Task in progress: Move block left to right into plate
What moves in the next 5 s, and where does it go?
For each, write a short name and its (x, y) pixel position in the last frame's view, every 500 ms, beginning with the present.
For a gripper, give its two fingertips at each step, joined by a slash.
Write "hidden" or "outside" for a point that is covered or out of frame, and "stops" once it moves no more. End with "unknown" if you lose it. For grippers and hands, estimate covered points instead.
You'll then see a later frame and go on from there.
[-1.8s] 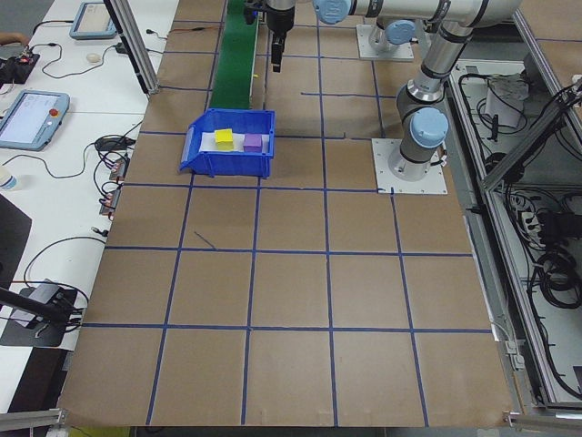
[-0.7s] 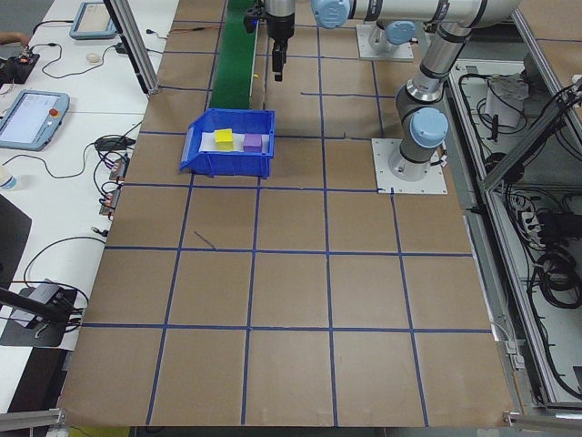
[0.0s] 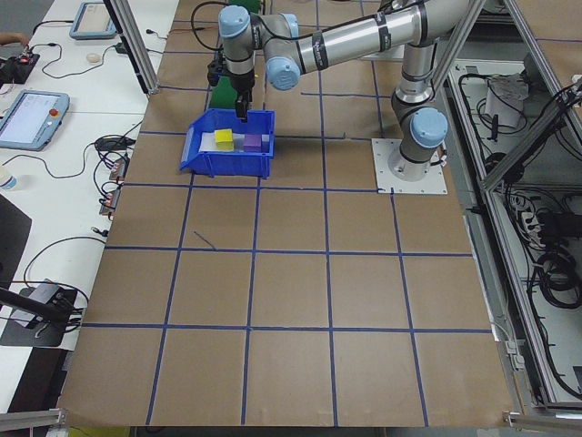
purple block: (253, 143) (253, 143) (253, 143) (247, 133) (240, 120) (235, 102) (230, 83) (231, 85) (232, 86) (233, 85) (234, 79)
robot's left gripper: (244, 121)/(249, 103) (245, 138)/(250, 119) (248, 148)/(252, 132) (250, 149)/(251, 143) (239, 130)/(240, 124) (228, 94)/(229, 88) (227, 88)/(229, 79) (230, 99)/(233, 82) (222, 90)/(225, 73) (209, 103)/(210, 84) (212, 136)/(210, 117)
robot's right gripper: outside outside outside outside outside outside outside (291, 0)/outside (278, 4)/outside (252, 15)/(255, 7) (233, 32)/(240, 26)

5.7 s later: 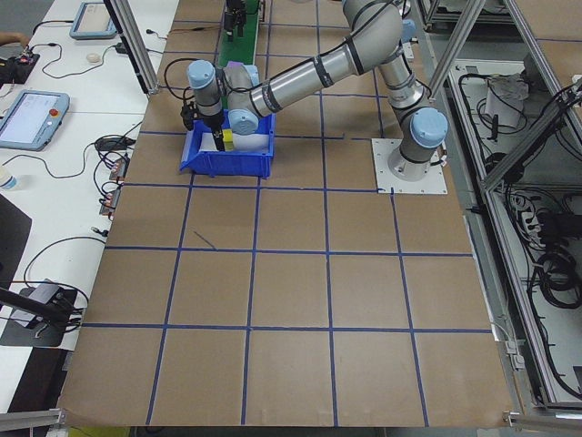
yellow block: (224, 139) (224, 139) (226, 124) (230, 107) (233, 91) (232, 89) (230, 92) (228, 94) (230, 95) (231, 91) (232, 86)
robot's left gripper: (221, 149)/(219, 134) (223, 147)/(222, 138) (225, 131)/(225, 123) (238, 102)/(238, 93) (234, 92)/(236, 84) (230, 91)/(233, 83) (227, 97)/(230, 88) (226, 100)/(229, 90) (227, 103)/(231, 86) (231, 89)/(235, 72) (254, 88)/(256, 70)
robot's right gripper: (231, 42)/(240, 38) (235, 47)/(244, 42) (235, 48)/(244, 44) (232, 50)/(241, 46) (235, 59)/(238, 56) (233, 44)/(234, 40) outside outside outside outside outside

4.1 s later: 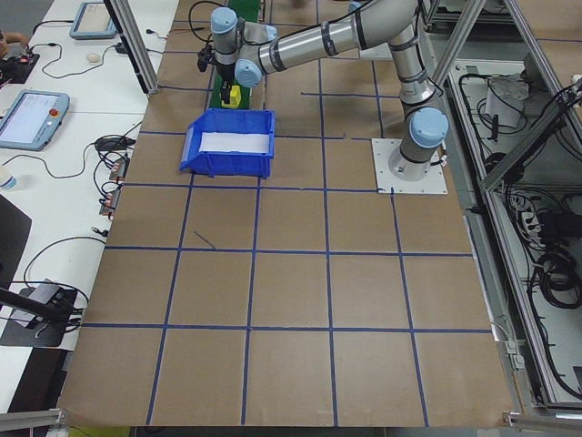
yellow block: (231, 96) (232, 90) (232, 85) (233, 79) (233, 73) (234, 68) (235, 63) (236, 58) (237, 53) (238, 48) (238, 45)
robot's left gripper: (227, 102)/(231, 85) (234, 87)/(238, 69) (261, 88)/(264, 70) (282, 74)/(282, 55) (285, 63)/(284, 46) (284, 62)/(283, 45) (285, 63)/(284, 45) (285, 63)/(284, 45) (288, 66)/(286, 49) stops
robot's right gripper: outside outside outside (253, 6)/outside (236, 29)/(240, 24) (231, 37)/(238, 33) (231, 41)/(238, 38) (231, 42)/(239, 39) (231, 42)/(239, 39) (231, 43)/(239, 40) (236, 48)/(240, 46)

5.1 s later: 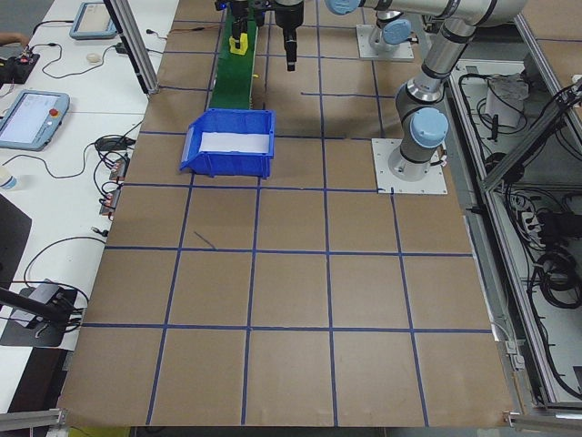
robot's right gripper: (238, 50)/(242, 47) (245, 33)/(244, 28) outside outside outside outside outside outside outside outside outside

